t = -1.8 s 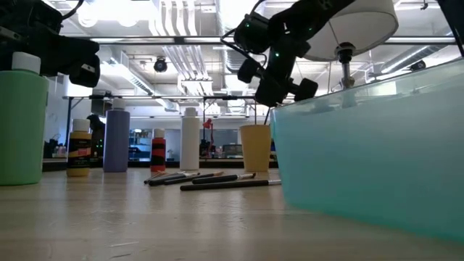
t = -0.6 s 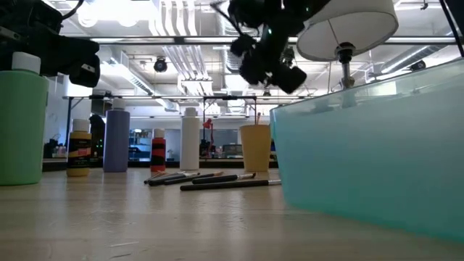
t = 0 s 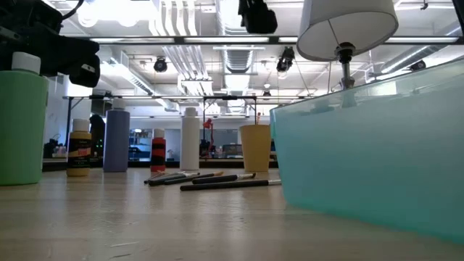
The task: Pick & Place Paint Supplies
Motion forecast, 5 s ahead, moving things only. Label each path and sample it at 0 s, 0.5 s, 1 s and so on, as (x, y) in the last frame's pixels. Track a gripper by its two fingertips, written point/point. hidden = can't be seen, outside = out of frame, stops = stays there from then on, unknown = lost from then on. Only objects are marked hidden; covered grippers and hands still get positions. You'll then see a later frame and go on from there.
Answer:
robot's right gripper: (243, 25)/(241, 15) (237, 15)/(236, 10) (260, 37)/(257, 37) (284, 73)/(280, 74) (297, 107)/(289, 107) (296, 133)/(289, 133) (299, 146)/(291, 146) (299, 150)/(287, 150) (300, 177)/(291, 176) (298, 175)/(292, 175) (295, 179)/(289, 178)

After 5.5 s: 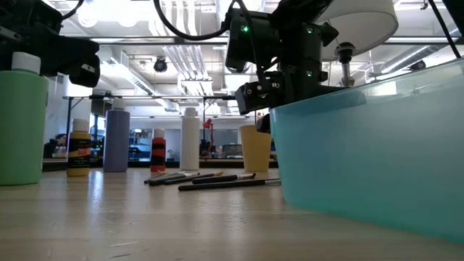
long black paintbrush: (236, 184) (239, 160) (234, 98) (243, 64) (263, 69) (269, 86) (269, 104) (267, 114) (265, 121) (262, 135) (259, 139)
robot's right gripper: (295, 180)/(294, 180) (297, 164)/(297, 164) (279, 95)/(279, 95) (268, 54)/(268, 54) (277, 48)/(277, 48) (279, 64)/(279, 64) (280, 80)/(280, 80) (276, 87)/(276, 87) (274, 94)/(274, 94) (270, 105)/(270, 105) (266, 109)/(266, 109)

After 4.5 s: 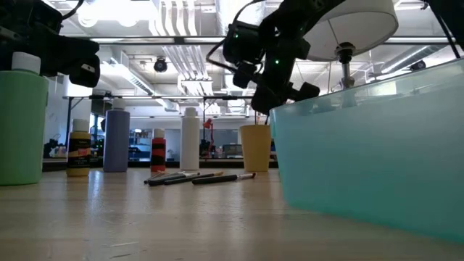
robot's right gripper: (270, 105)/(270, 105) (266, 109)/(266, 109) (270, 108)/(261, 104) (265, 82)/(255, 75) (249, 43)/(243, 36) (244, 20)/(242, 15) (217, 6)/(217, 5) outside outside (211, 21)/(211, 21) (235, 36)/(235, 36)

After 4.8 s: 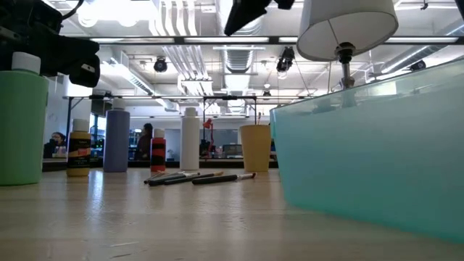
robot's right gripper: (229, 34)/(229, 34) (240, 37)/(240, 37) (249, 57)/(249, 57) (257, 63)/(253, 62) (266, 65)/(259, 65) (271, 75)/(262, 74) (266, 89)/(257, 89) (253, 97)/(246, 96) (252, 116)/(243, 112) (256, 138)/(248, 133) (249, 141)/(241, 137)

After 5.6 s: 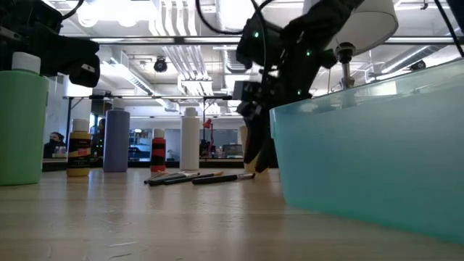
thick black paintbrush: (223, 178) (223, 178) (222, 177) (225, 175) (224, 155) (223, 135) (218, 105) (201, 38) hidden hidden (239, 13)
robot's right gripper: (256, 169)/(246, 162) (255, 177)/(248, 172) (258, 178)/(257, 177) (264, 176)/(264, 176) (271, 163)/(271, 163) (266, 137)/(266, 137) (256, 104)/(256, 104) (234, 43)/(234, 43) outside outside (256, 3)/(256, 3)

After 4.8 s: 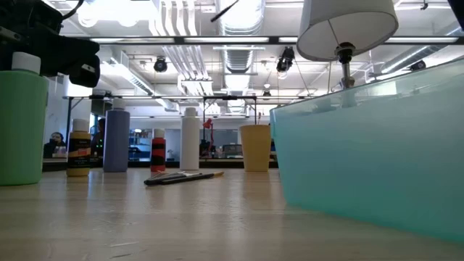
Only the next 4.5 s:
thick black paintbrush: (233, 5) (247, 24) (251, 38) (255, 64) (257, 80) (261, 91) (265, 102) (264, 111) (263, 120) (262, 125)
robot's right gripper: outside (262, 14)/(262, 14) (265, 26)/(264, 26) (266, 49)/(266, 49) (265, 63)/(265, 63) (270, 76)/(270, 76) (271, 84)/(271, 84) (271, 92)/(271, 92) (270, 104)/(269, 104) (269, 106)/(269, 106)

